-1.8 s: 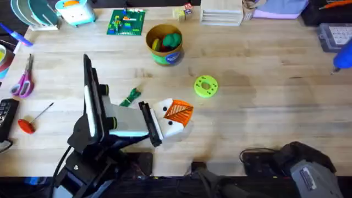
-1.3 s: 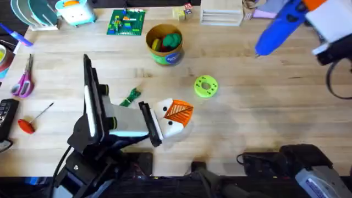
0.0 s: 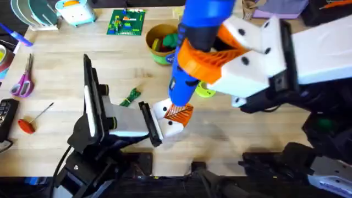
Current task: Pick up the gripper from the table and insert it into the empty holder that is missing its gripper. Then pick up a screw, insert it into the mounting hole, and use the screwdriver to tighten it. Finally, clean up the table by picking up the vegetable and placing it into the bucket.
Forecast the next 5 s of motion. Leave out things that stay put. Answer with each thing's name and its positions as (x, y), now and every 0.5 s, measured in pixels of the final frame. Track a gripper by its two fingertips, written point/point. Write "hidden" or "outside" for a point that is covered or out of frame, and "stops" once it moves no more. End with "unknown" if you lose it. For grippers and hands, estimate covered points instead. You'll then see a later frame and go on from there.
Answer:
blue electric screwdriver: (194, 48) (170, 54) (158, 57) stops
right gripper: (195, 29)/(179, 54) (167, 34)/(155, 58) (152, 37)/(143, 61) (150, 39)/(141, 64) (152, 39)/(143, 63) (151, 41)/(143, 65) (151, 41)/(143, 64) stops

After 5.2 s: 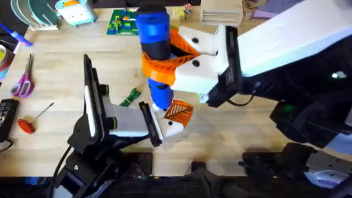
blue electric screwdriver: (157, 58) (157, 57) (157, 57) (158, 57) (159, 57) (159, 58) (167, 50) (205, 25) (241, 44) (243, 49) (235, 49)
right gripper: (150, 39)/(142, 61) (151, 37)/(142, 59) (150, 38)/(142, 60) (151, 38)/(143, 59) (153, 38)/(145, 58) (152, 39)/(145, 59) (161, 31)/(152, 50) (202, 5)/(189, 18) (234, 28)/(220, 41) (239, 35)/(225, 50) (236, 39)/(223, 55)

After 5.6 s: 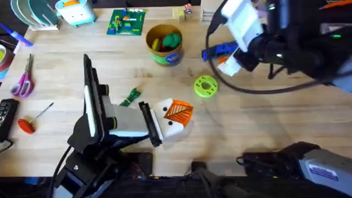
green toy vegetable bundle: (129, 99) (129, 99) (129, 99) (129, 99) (129, 99) (129, 99) (129, 99) (130, 100) (130, 100) (129, 80) hidden
left gripper: (193, 106)/(193, 108) (193, 106)/(193, 108) (190, 102)/(195, 114) (185, 91)/(201, 123) (144, 75)/(174, 93) (130, 78)/(158, 97) (117, 80)/(142, 101) (121, 88)/(139, 102) (126, 95)/(136, 103) (124, 76)/(133, 83) (121, 23)/(130, 29)
right gripper: (232, 42)/(221, 61) (247, 36)/(223, 63) (245, 38)/(222, 64) (245, 38)/(222, 64) (246, 34)/(223, 59) (247, 32)/(223, 57) (247, 30)/(223, 56) (246, 32)/(223, 58) (246, 35)/(223, 60) stops

